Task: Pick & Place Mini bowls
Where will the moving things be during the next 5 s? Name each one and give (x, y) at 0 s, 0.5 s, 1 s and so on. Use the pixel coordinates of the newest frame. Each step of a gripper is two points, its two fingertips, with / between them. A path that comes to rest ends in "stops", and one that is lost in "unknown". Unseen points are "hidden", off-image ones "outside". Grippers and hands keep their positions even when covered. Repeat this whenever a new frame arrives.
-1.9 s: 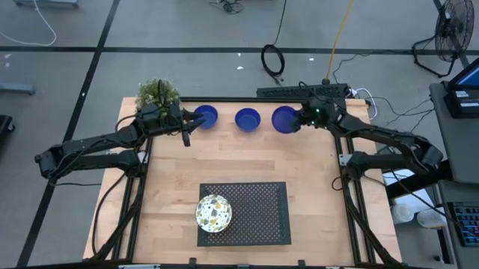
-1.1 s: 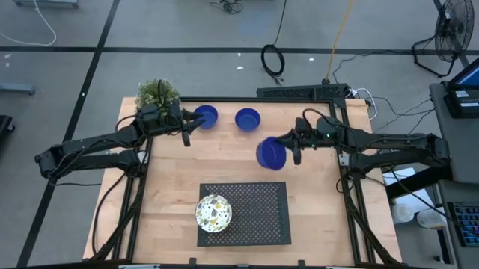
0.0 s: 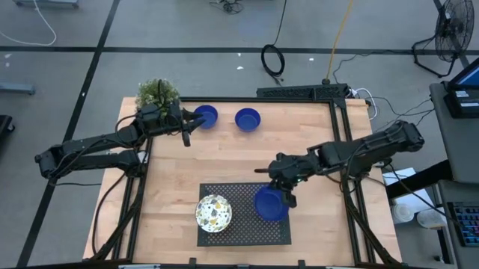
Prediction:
robot's right gripper: (269, 188)/(269, 188) (268, 191)/(268, 191) (266, 184)/(266, 184) (264, 194)/(264, 194) (261, 195)/(261, 195) (262, 195)/(262, 195) (261, 196)/(261, 194) (261, 196)/(260, 193) (262, 190)/(262, 182) (271, 167)/(271, 157) (275, 140)/(279, 131)

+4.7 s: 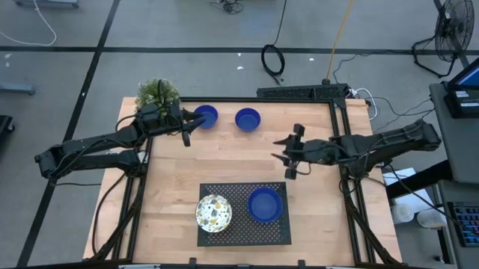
blue mini bowl: (206, 117) (206, 117) (206, 117) (206, 117) hidden hidden (201, 114) (213, 107) (221, 111) stops
robot's left gripper: (204, 115)/(205, 119) (205, 115)/(206, 120) (201, 120)/(204, 123) (208, 124)/(212, 132) (204, 125)/(207, 133) (205, 129)/(206, 134) (205, 129)/(205, 129) (218, 120)/(218, 120) (227, 123)/(227, 123) stops
robot's right gripper: (271, 155)/(273, 145) (282, 134)/(287, 126) (285, 129)/(290, 122) (283, 132)/(288, 124) (283, 132)/(288, 124) (283, 132)/(288, 124) (283, 132)/(288, 124) (283, 132)/(288, 124) (284, 131)/(288, 123) (265, 117)/(269, 109) (234, 110)/(239, 99)

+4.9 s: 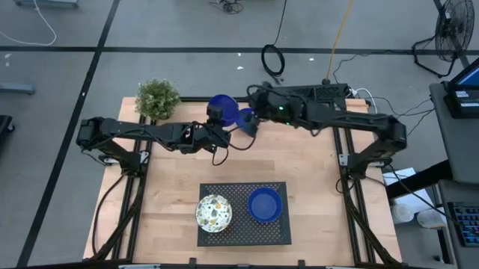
blue mini bowl: (222, 110) (223, 109) (231, 114) (238, 119) (245, 124) (261, 163) (263, 191) (263, 198) (264, 201) stops
robot's left gripper: (225, 120)/(225, 120) (225, 120)/(225, 120) (231, 126)/(231, 128) (238, 137)/(239, 142) (227, 137)/(228, 143) (215, 119)/(216, 125) stops
robot's right gripper: (237, 110)/(242, 99) (234, 106)/(238, 98) (240, 104)/(240, 104) (244, 99)/(244, 99) (248, 108)/(248, 108) (259, 147)/(259, 147) (260, 176)/(260, 176) (260, 185)/(260, 185) stops

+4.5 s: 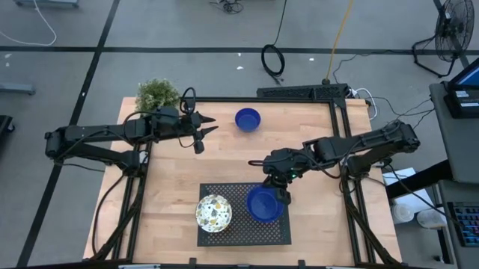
robot's left gripper: (217, 120)/(218, 126) (217, 120)/(218, 126) (217, 120)/(218, 126) (217, 120)/(218, 126) (217, 120)/(218, 126) (217, 120)/(218, 126) (217, 118)/(219, 125) (218, 115)/(220, 121) (225, 104)/(229, 109) (230, 108)/(237, 117) (235, 92)/(240, 101)
robot's right gripper: (263, 187)/(263, 187) (263, 186)/(263, 186) (263, 188)/(263, 188) (263, 189)/(263, 189) (262, 190)/(262, 190) (262, 192)/(262, 187) (272, 172)/(271, 165) (279, 146)/(281, 139) (287, 136)/(290, 129) (286, 140)/(288, 133) (285, 140)/(287, 133)

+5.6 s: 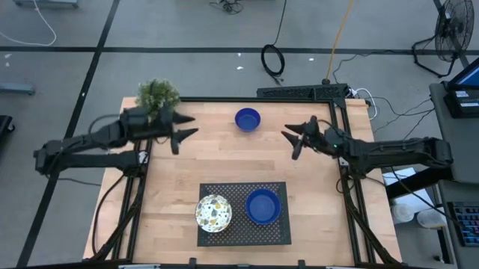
robot's right gripper: (282, 131)/(285, 126) (262, 117)/(265, 113) (255, 122)/(259, 119) (255, 120)/(259, 116) (260, 116)/(264, 112) (260, 118)/(264, 115) (259, 121)/(263, 119) (261, 120)/(261, 120) stops

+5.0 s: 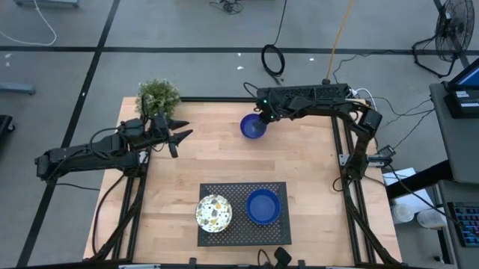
blue mini bowl: (253, 126) (250, 129) (253, 157) (259, 189) (262, 201) stops
robot's left gripper: (190, 123)/(193, 130) (190, 122)/(193, 130) (190, 122)/(193, 130) (190, 123)/(193, 129) (190, 122)/(193, 130) (190, 122)/(193, 130) (189, 126)/(192, 134) (186, 140)/(187, 147) (187, 148)/(186, 155) stops
robot's right gripper: (260, 117)/(260, 117) (255, 112)/(255, 112) (256, 139)/(256, 139) (258, 177)/(258, 177) (262, 187)/(262, 187) (263, 189)/(264, 184) (314, 179)/(307, 171) (312, 176)/(308, 166) (307, 177)/(304, 168) (303, 180)/(301, 171) (303, 180)/(300, 171)

